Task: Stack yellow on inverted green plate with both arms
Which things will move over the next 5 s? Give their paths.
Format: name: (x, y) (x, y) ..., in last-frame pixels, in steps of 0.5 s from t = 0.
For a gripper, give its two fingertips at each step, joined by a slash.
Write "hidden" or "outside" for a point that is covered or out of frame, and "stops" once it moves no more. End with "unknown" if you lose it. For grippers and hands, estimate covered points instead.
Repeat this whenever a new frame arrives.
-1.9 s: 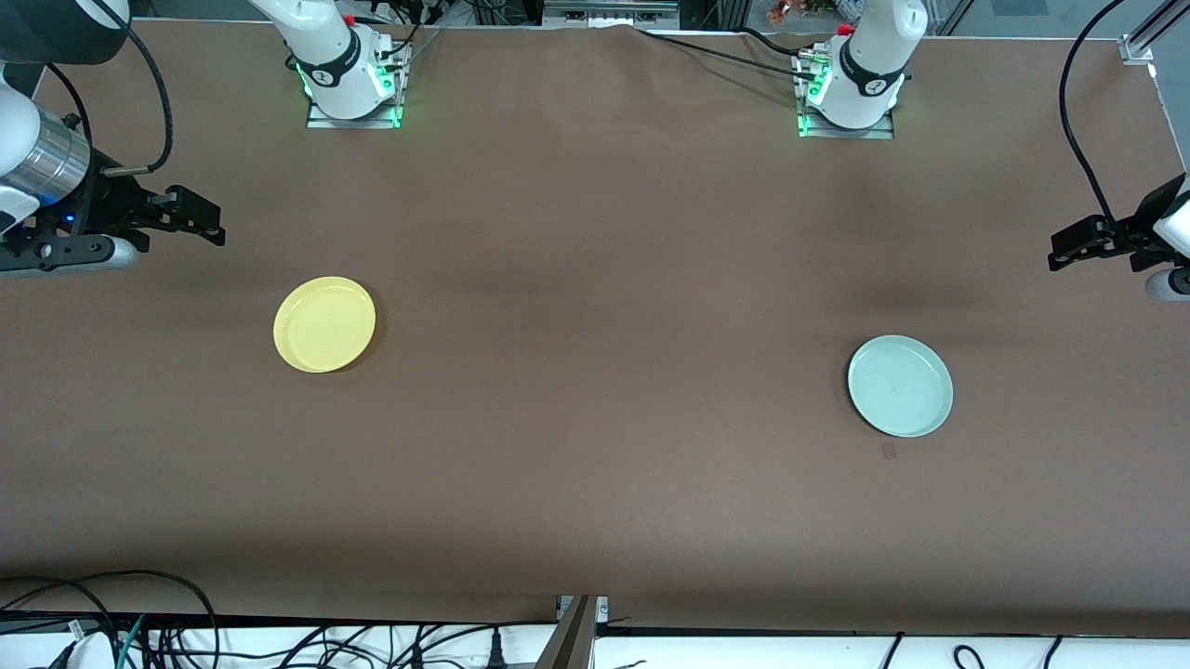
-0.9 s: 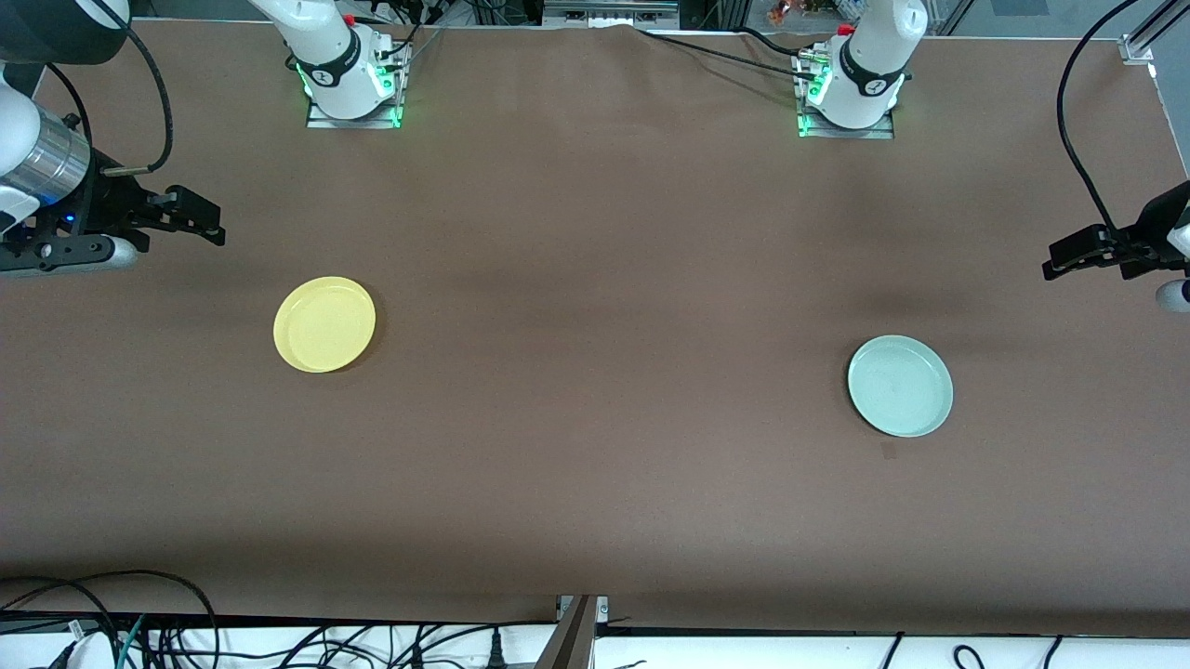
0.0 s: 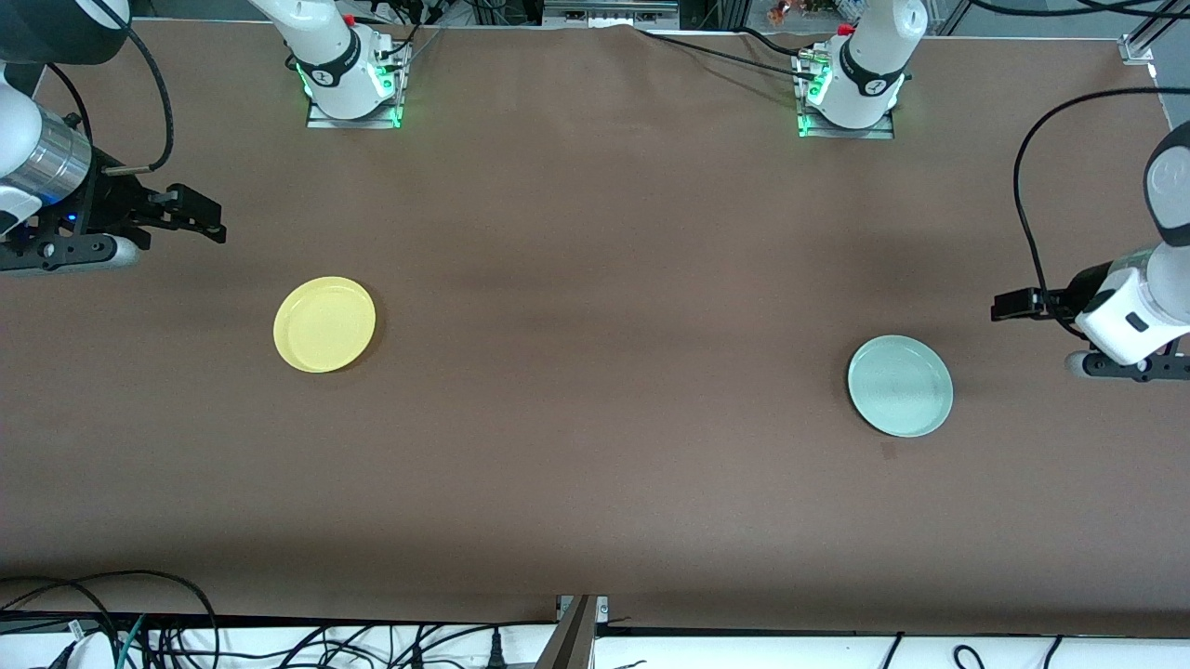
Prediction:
pale green plate: (900, 387) (900, 387) (900, 382) (900, 378) (900, 374) (913, 388) (914, 400) (875, 400) (818, 382) (740, 345) (663, 307)
robot's left gripper: (995, 314)/(1059, 317) (958, 365)/(1012, 365) (931, 357)/(979, 355) (927, 365)/(969, 363) (941, 373)/(948, 373) (956, 382)/(958, 382) (981, 409)/(983, 409) (963, 423)/(965, 423) (884, 382)/(886, 382) (731, 315)/(732, 315) (668, 282)/(669, 281)

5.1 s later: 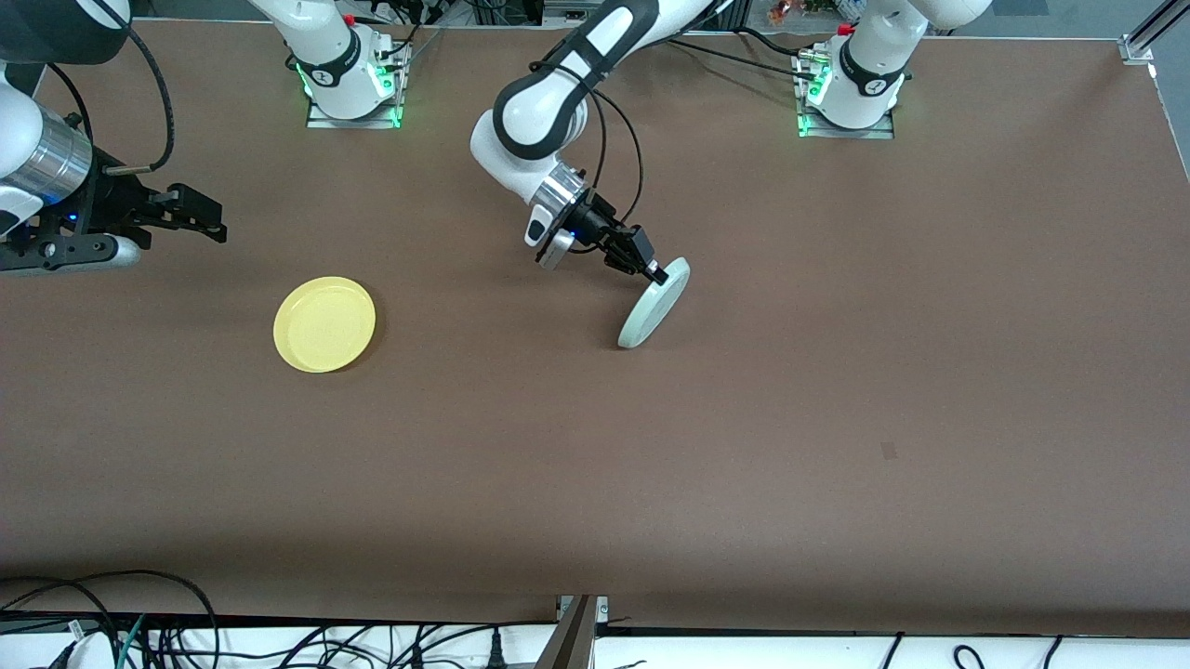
pale green plate: (654, 303) (635, 297) (616, 291) (599, 286) stops
robot's left gripper: (666, 281)/(666, 280) (634, 270)/(635, 269) (603, 275)/(616, 260) (532, 258)/(563, 247) (499, 265)/(541, 261) (518, 290)/(569, 291) (625, 291)/(689, 292) (820, 274)/(901, 276) (916, 262)/(995, 265) (924, 270)/(997, 274) (931, 272)/(1003, 275)

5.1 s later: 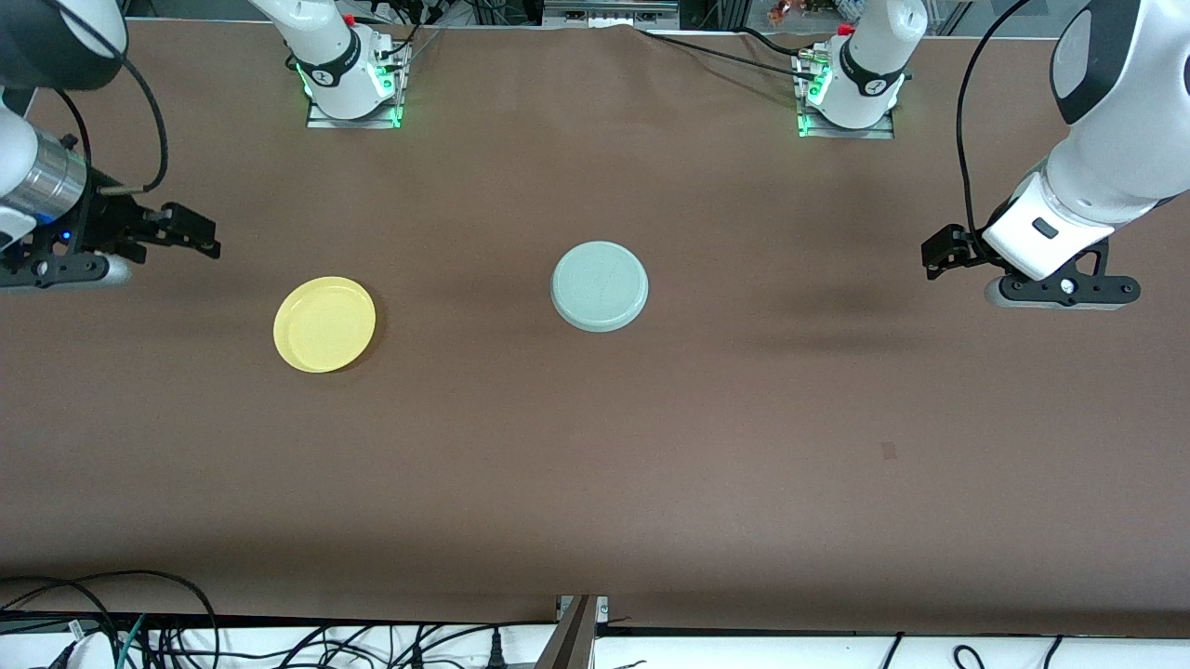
yellow plate: (325, 323) (325, 323) (325, 323) (325, 323) (325, 323) (343, 329) (428, 329) (549, 294) (592, 278) (604, 274) (608, 274)
robot's right gripper: (148, 258)/(215, 254) (186, 310)/(242, 309) (233, 323)/(283, 319) (253, 323)/(292, 320) (271, 321)/(289, 321) (286, 326)/(289, 326) (367, 327)/(368, 327) (508, 275)/(509, 275) (546, 271)/(548, 271) (556, 267)/(557, 267) (553, 266)/(561, 266)

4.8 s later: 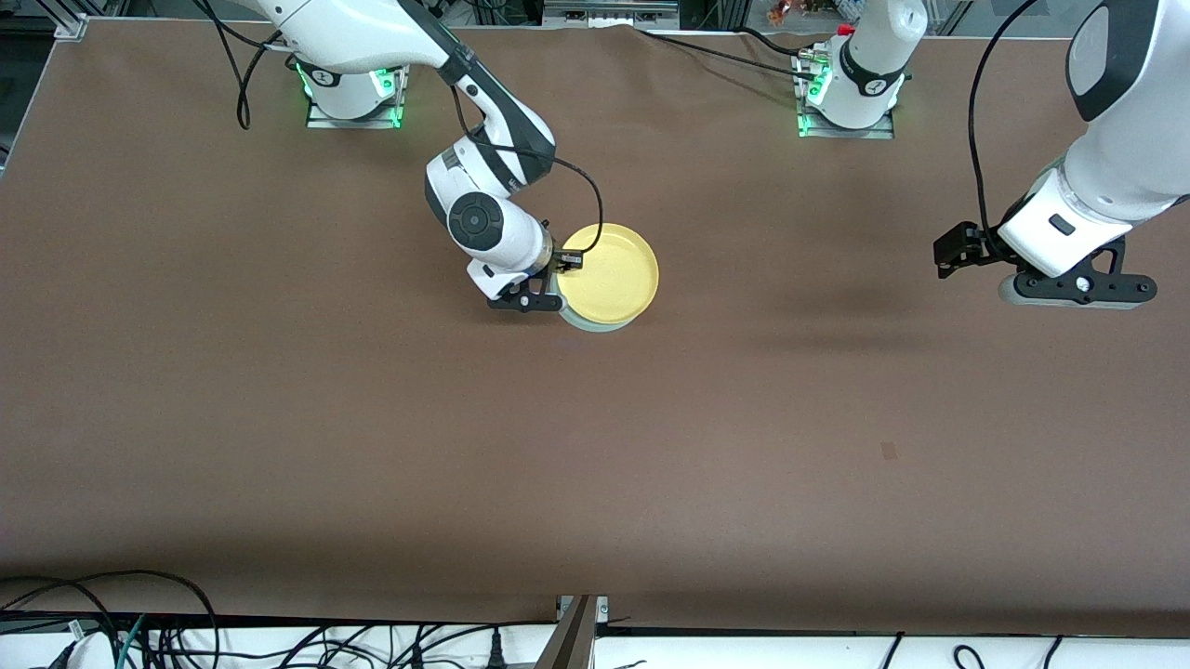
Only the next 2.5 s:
robot's right gripper: (558, 266)/(559, 266) (534, 273)/(560, 274) (443, 308)/(496, 313) (272, 280)/(339, 279) (157, 264)/(229, 259) (142, 241)/(212, 239)

